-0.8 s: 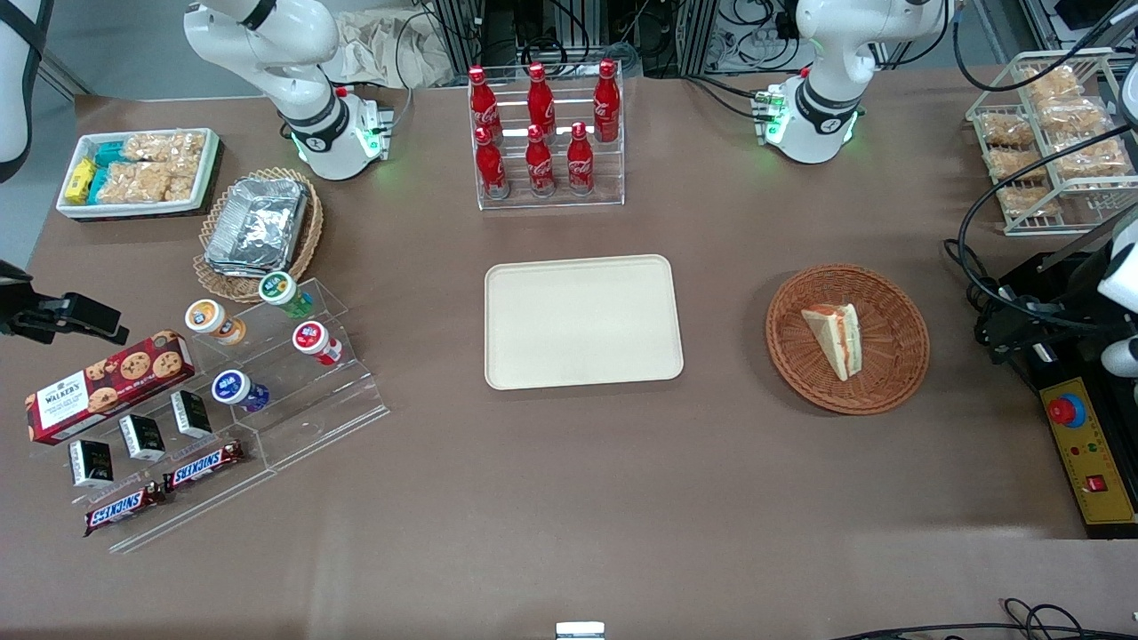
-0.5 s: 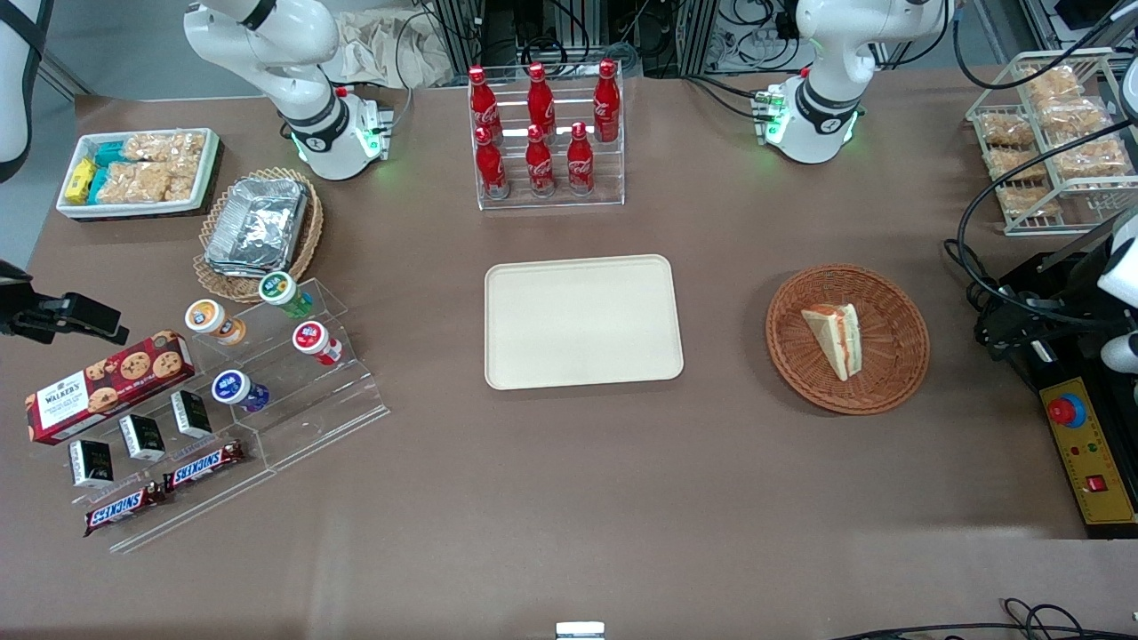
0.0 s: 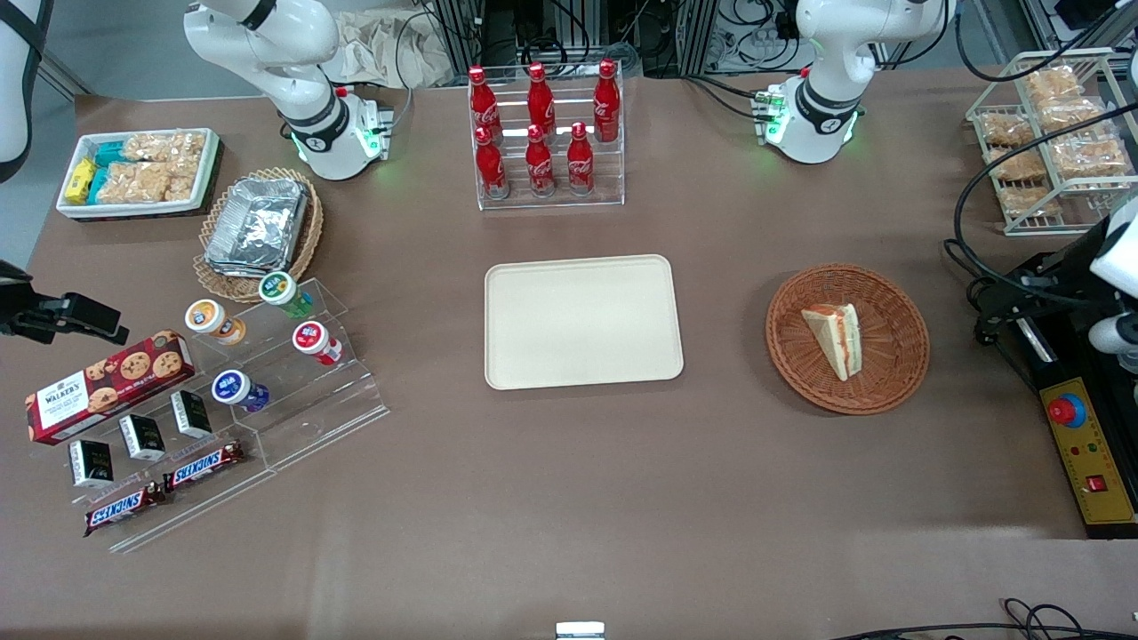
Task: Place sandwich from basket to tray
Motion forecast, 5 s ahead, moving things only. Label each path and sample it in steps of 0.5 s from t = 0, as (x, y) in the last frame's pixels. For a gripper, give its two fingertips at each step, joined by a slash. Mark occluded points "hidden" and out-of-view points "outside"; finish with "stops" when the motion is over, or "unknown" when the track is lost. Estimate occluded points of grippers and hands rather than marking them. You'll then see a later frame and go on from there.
wrapped triangular sandwich: (836, 338) (836, 338) (836, 338) (836, 338) (836, 338) (836, 338) (836, 338) (834, 340) (855, 332) (858, 328) (808, 328)
gripper: (985, 329)/(1065, 327) (976, 304)/(1052, 299) (949, 295)/(1014, 282) (911, 317)/(960, 293) (861, 335)/(901, 308) (843, 339)/(883, 314) (826, 343)/(865, 318) (824, 340)/(845, 327) (836, 330)/(843, 325) (868, 326)/(876, 320) (802, 324)/(808, 317)

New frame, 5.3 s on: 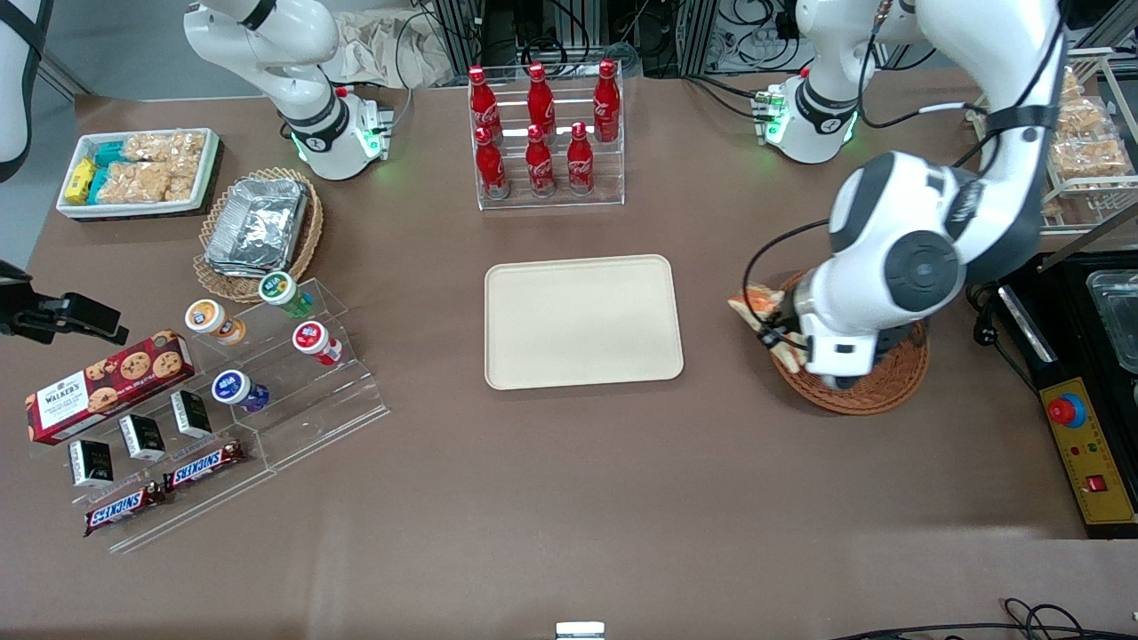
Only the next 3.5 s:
wrapped triangular sandwich: (773, 327) (715, 316) hidden hidden hidden (651, 334) stops
gripper: (773, 324)/(780, 317) (700, 318)/(708, 314) (653, 313)/(661, 312) (645, 322)/(653, 321) (638, 325)/(672, 322) (676, 341)/(731, 333) (770, 367)/(835, 357) (909, 351)/(985, 347)

